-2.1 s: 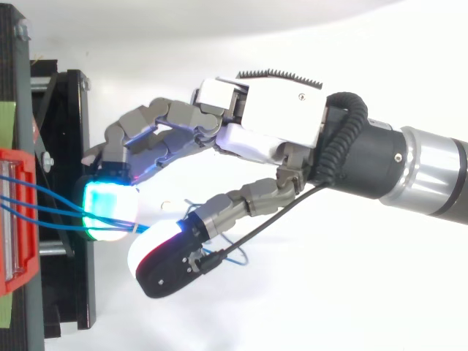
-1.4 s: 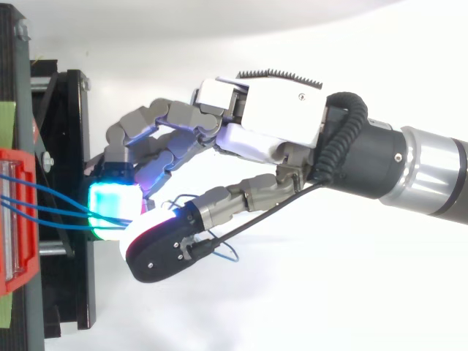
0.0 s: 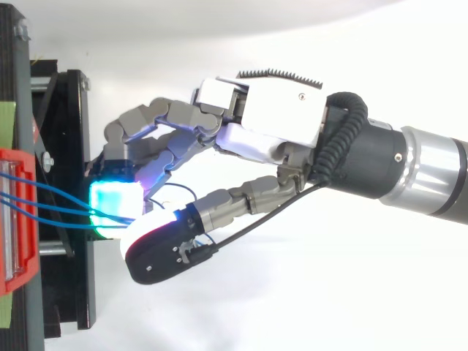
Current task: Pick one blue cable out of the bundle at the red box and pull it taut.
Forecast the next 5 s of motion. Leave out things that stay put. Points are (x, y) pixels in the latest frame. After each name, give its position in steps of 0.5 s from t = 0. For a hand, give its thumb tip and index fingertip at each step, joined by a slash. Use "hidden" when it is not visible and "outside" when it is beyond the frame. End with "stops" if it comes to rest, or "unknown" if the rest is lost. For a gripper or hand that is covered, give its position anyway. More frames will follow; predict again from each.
robot hand: (126, 259)/(115, 234) (132, 266)/(112, 233) (136, 270)/(110, 232) (128, 260)/(109, 232) (125, 256)/(110, 234) (129, 261)/(109, 234) (132, 267)/(109, 234) (130, 264)/(110, 234) (128, 259)/(113, 234) stops

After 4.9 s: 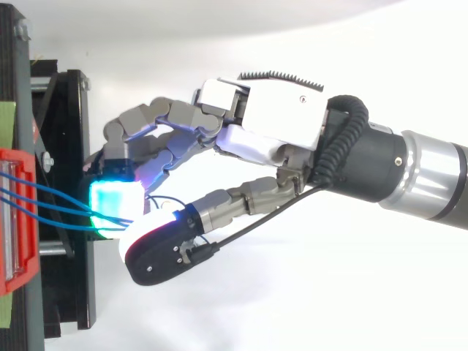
blue cable: (115, 219) (115, 218) (116, 219) (115, 221) (114, 222) (112, 224) (111, 225) (111, 226) (111, 228) stops
blue cable: (98, 215) (98, 212) (98, 212) (98, 215) (100, 218) (100, 222) (99, 223) (97, 226) (96, 228) (95, 233) (94, 239)
blue cable: (100, 229) (100, 235) (100, 239) (100, 241) (100, 240) (99, 237) (98, 236) stops
robot hand: (126, 259)/(116, 234) (129, 263)/(117, 235) (131, 265)/(117, 236) (135, 272)/(115, 236) (142, 284)/(115, 238) (138, 277)/(112, 238) (131, 264)/(110, 239) (130, 267)/(110, 240) (130, 269)/(110, 241) (132, 275)/(109, 242) (136, 283)/(108, 242)

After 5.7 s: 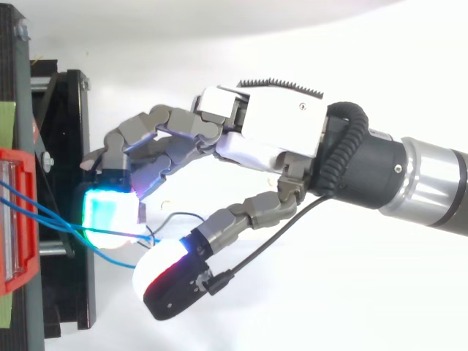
blue cable: (113, 233) (112, 233) (111, 233) (112, 235) (112, 234) (111, 230) (112, 228) (116, 220) (123, 205) (132, 171) (139, 160)
blue cable: (94, 247) (94, 248) (93, 249) (92, 252) (92, 250) (92, 246) (92, 243) (94, 234) (97, 217) (102, 189) (91, 213)
blue cable: (97, 232) (97, 232) (97, 232) (97, 233) (97, 233) (97, 232) (96, 233) (96, 236) (94, 235) (90, 235) (89, 248)
robot hand: (142, 294)/(107, 243) (133, 278)/(108, 245) (126, 267)/(111, 246) (123, 269)/(115, 248) (121, 268)/(116, 246) (120, 263)/(116, 242) (122, 260)/(119, 240) (133, 246)/(133, 231) (151, 227)/(151, 214) (178, 188)/(179, 176) (196, 177)/(195, 164)

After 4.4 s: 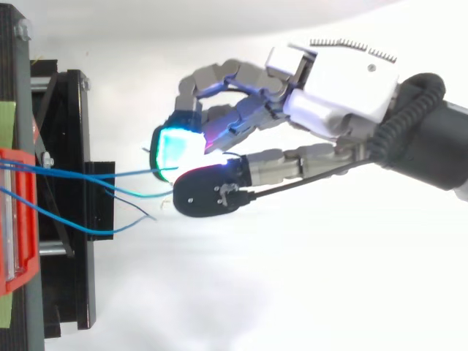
blue cable: (130, 173) (139, 159) (139, 163) (139, 163) (143, 160) (145, 159) (145, 159) (145, 159) (144, 162) (144, 168) (144, 169)
blue cable: (104, 184) (92, 210) (87, 224) stops
blue cable: (91, 232) (89, 249) stops
robot hand: (174, 192)/(175, 179) (196, 175)/(196, 162) (195, 183)/(193, 170) (195, 184)/(193, 170) (193, 181)/(193, 170) (193, 181)/(193, 170) (193, 180)/(193, 170) (193, 179)/(193, 170) (195, 180)/(193, 170) (197, 184)/(193, 171) (198, 185)/(193, 171)

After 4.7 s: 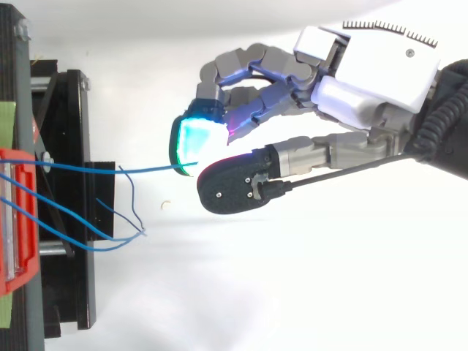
blue cable: (143, 170) (145, 169) (146, 167) (147, 165) (147, 162) (148, 161) (148, 161) (155, 153) (152, 158) (149, 163) (147, 163)
robot hand: (198, 185)/(192, 171) (197, 184)/(193, 171) (196, 184)/(193, 171) (195, 182)/(193, 171) (195, 180)/(193, 171) (195, 179)/(193, 171) (195, 179)/(193, 171) (194, 172)/(195, 171) (194, 174)/(195, 171) (195, 176)/(195, 172) (195, 171)/(195, 172)

